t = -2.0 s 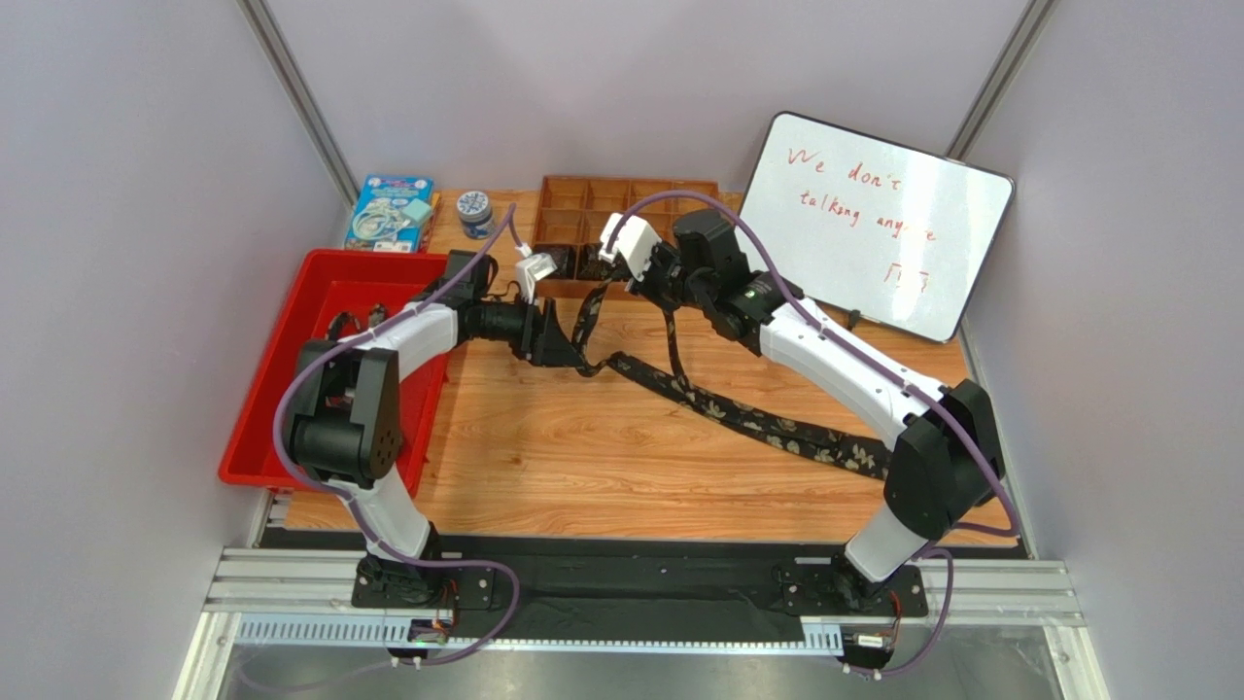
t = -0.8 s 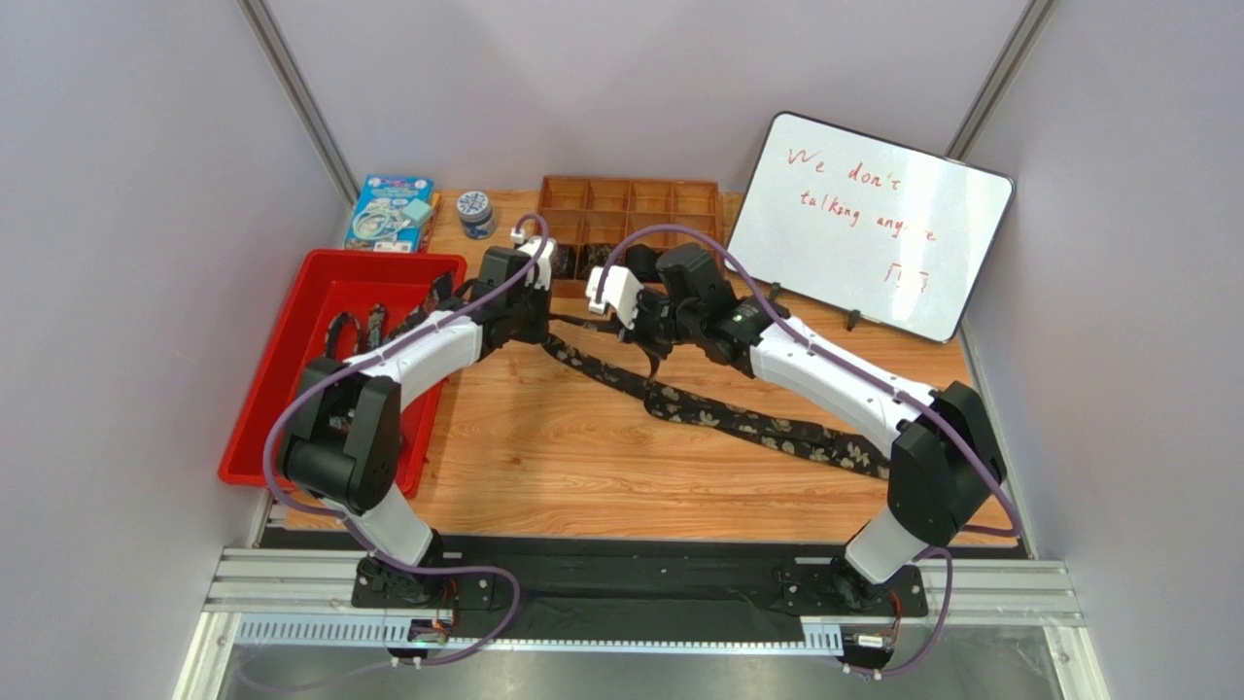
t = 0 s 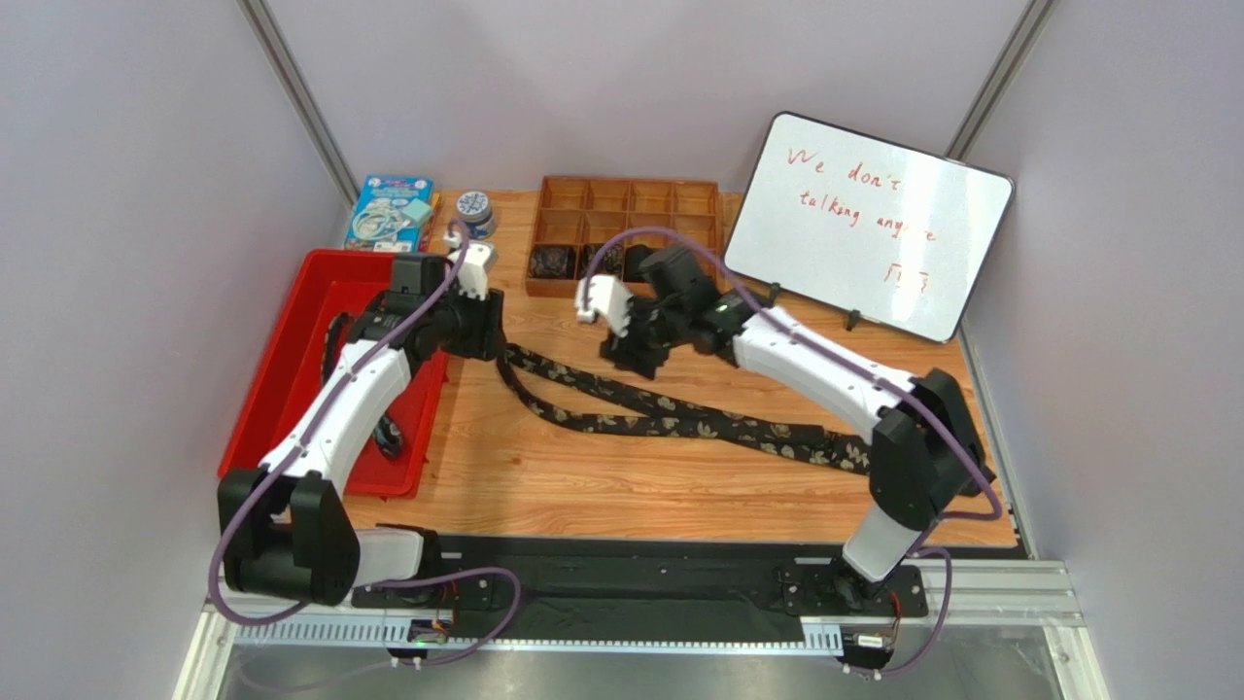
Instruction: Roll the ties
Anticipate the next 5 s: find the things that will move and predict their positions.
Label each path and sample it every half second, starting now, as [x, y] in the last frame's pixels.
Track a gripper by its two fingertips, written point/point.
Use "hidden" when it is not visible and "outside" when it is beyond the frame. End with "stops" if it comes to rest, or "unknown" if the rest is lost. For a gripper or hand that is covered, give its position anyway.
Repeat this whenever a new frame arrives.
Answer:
robot's left gripper: [480, 336]/[505, 342] [608, 344]/[616, 370] [753, 378]/[756, 403] [754, 411]/[761, 430] [750, 417]/[755, 429] [749, 428]/[749, 428] [759, 423]/[759, 423] [751, 447]/[751, 447] [763, 440]/[763, 440] [752, 436]/[752, 436] [748, 425]/[748, 425]
robot's right gripper: [620, 366]/[627, 335] [845, 403]/[859, 399] [872, 441]/[879, 442] [864, 459]/[871, 460] [849, 450]/[856, 450] [845, 445]/[852, 445] stops

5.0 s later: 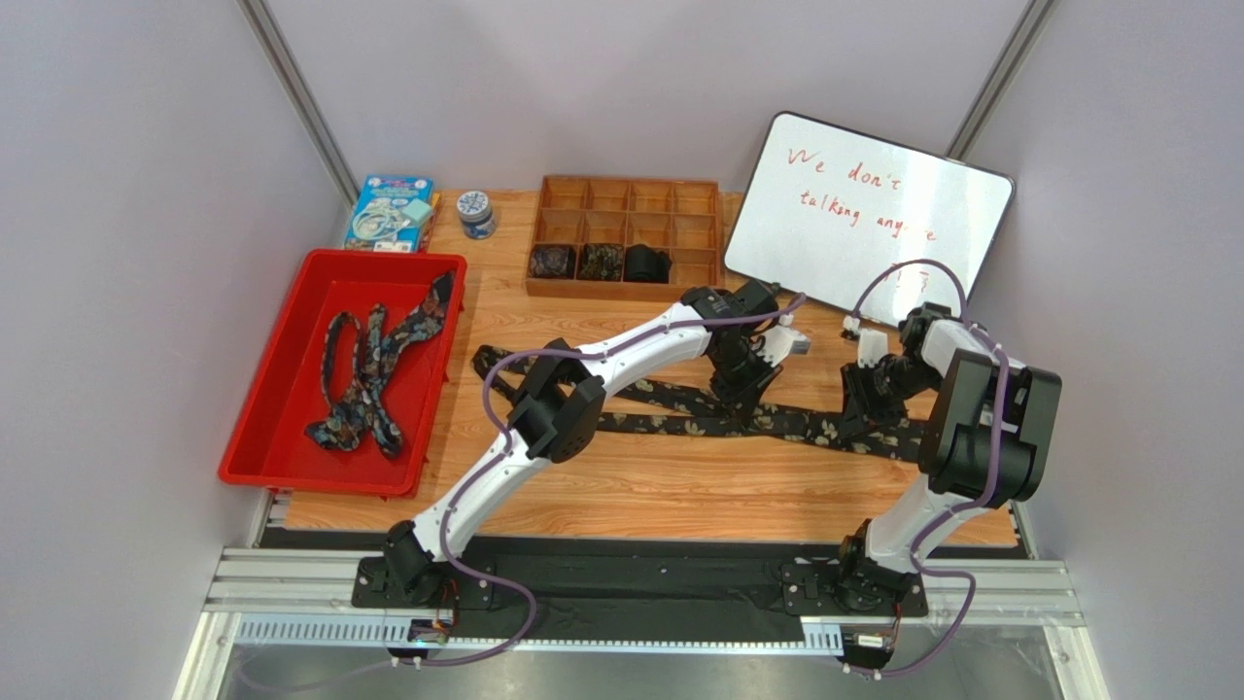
robot's right gripper: [840, 437]/[848, 436] [839, 436]/[847, 435] [835, 434]/[844, 433] [832, 432]/[841, 432] [825, 428]/[834, 427] [819, 423]/[824, 423] [826, 421]/[831, 422] stops

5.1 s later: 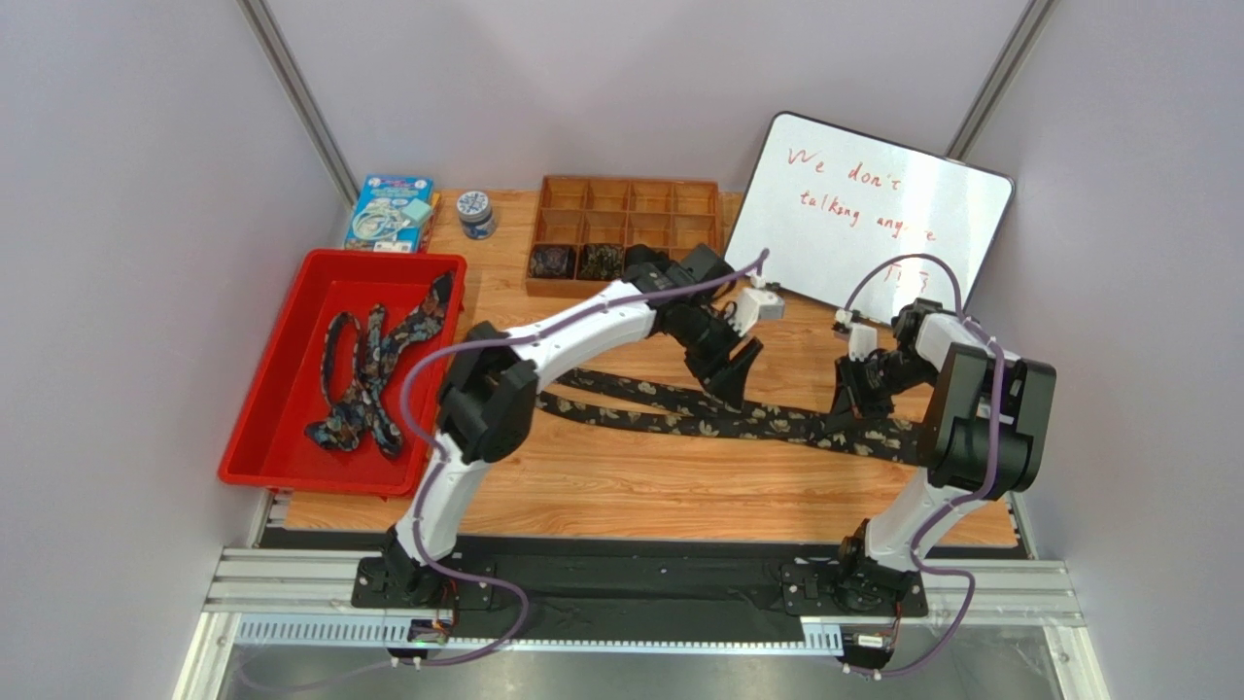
black floral tie: [735, 420] [735, 416] [735, 414] [737, 410] [737, 410] [737, 410] [740, 412] [746, 410] [754, 408] stops
robot's left gripper: [730, 390]/[742, 407] [658, 380]/[658, 380] [629, 387]/[629, 387] [626, 383]/[631, 386] [616, 366]/[618, 384] [618, 391]/[615, 409] [618, 409]/[618, 409] [625, 372]/[625, 372] [622, 382]/[616, 402] [556, 357]/[556, 388] [551, 376]/[551, 383]
robot's right gripper: [828, 430]/[828, 430] [832, 428]/[832, 428] [846, 426]/[846, 426] [868, 432]/[868, 432] [865, 438]/[865, 438] [866, 438]/[866, 438] [867, 438]/[867, 438] [869, 437]/[869, 437] [882, 424]/[882, 424] [887, 411]/[909, 406] [835, 389]/[859, 368]

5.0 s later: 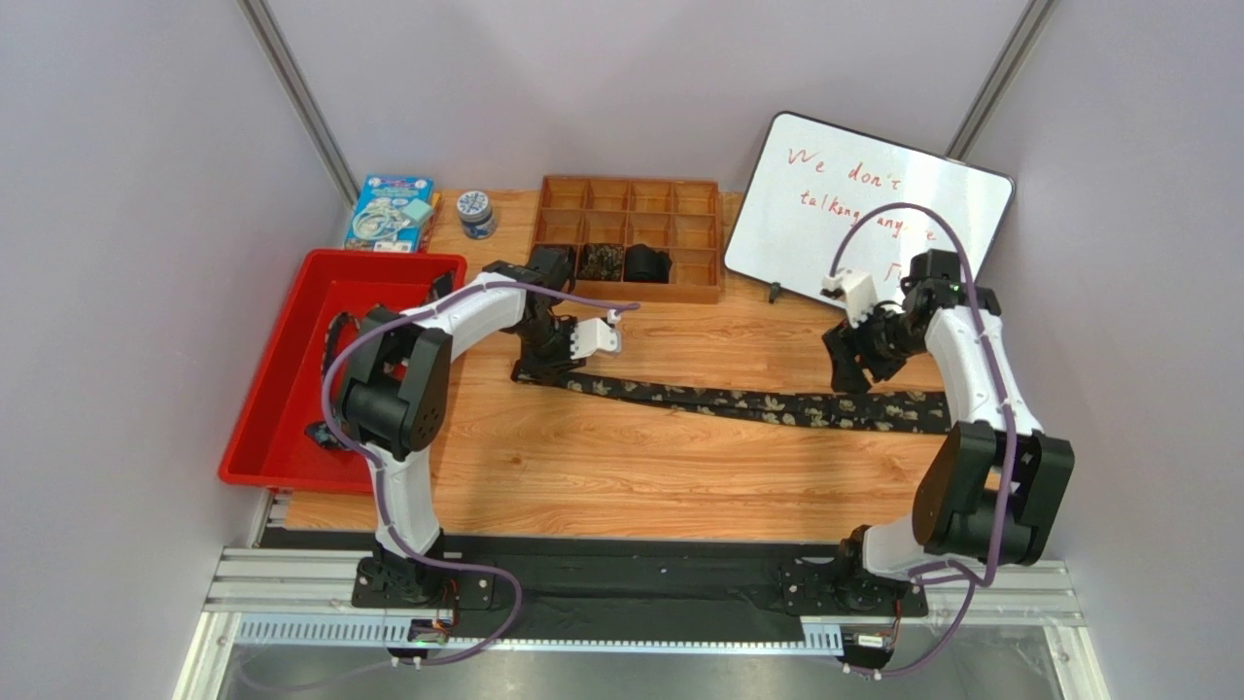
robot's left gripper: [551, 376]/[551, 383] [542, 404]/[542, 418] [521, 376]/[526, 411] [556, 380]/[554, 416] [567, 391]/[565, 405] [553, 378]/[550, 412] [520, 377]/[520, 412] [519, 387]/[519, 403] [530, 367]/[527, 400] [514, 380]/[513, 399] [546, 380]/[544, 392]
robot's right gripper: [835, 389]/[859, 368] [741, 372]/[756, 352] [637, 384]/[646, 379] [618, 396]/[626, 396] [614, 385]/[623, 387] [591, 395]/[599, 396] [564, 401]/[566, 401] stops

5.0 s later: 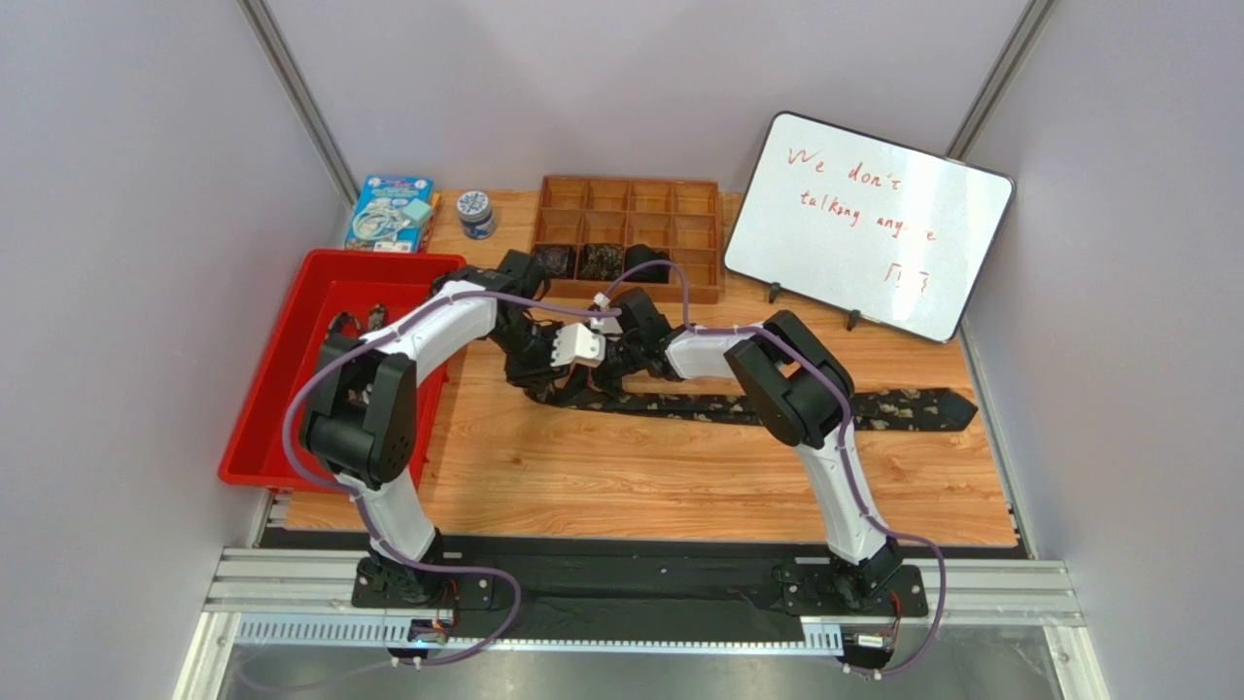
robot's left gripper: [546, 380]/[544, 392] [567, 392]/[565, 402] [570, 391]/[568, 402] [569, 393]/[568, 404] [570, 392]/[568, 408] [549, 374]/[548, 406] [559, 383]/[558, 401] [576, 380]/[575, 391] [578, 383]/[577, 394] [589, 398]/[588, 410] [593, 405]/[591, 417]
robot's right gripper: [560, 404]/[560, 404] [575, 405]/[579, 407] [577, 385]/[588, 392] [568, 386]/[578, 395] [572, 394]/[572, 394] [588, 399]/[588, 399] [588, 400]/[588, 400] [585, 389]/[596, 398] [611, 381]/[621, 389] [613, 395]/[623, 405] [609, 397]/[620, 406]

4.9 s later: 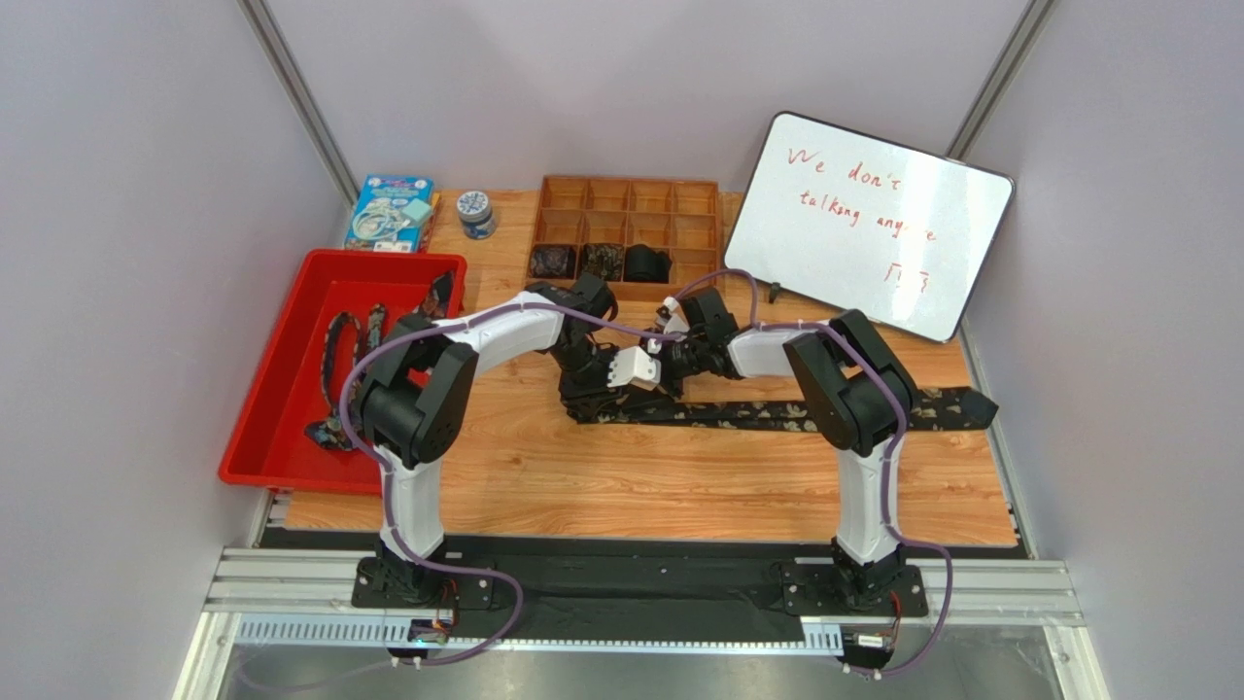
robot's left gripper: [593, 405]/[591, 417] [593, 396]/[590, 422] [592, 391]/[587, 427] [590, 405]/[589, 413] [581, 388]/[577, 427] [562, 367]/[565, 415] [546, 356]/[555, 409] [571, 396]/[571, 442] [564, 416]/[564, 441] [598, 403]/[598, 416] [607, 414]/[607, 421]
robot's right gripper: [610, 395]/[621, 405] [608, 410]/[608, 410] [609, 407]/[609, 407] [611, 408]/[611, 408] [612, 414]/[612, 414] [611, 413]/[611, 413] [608, 418]/[608, 418] [602, 426]/[602, 426] stops

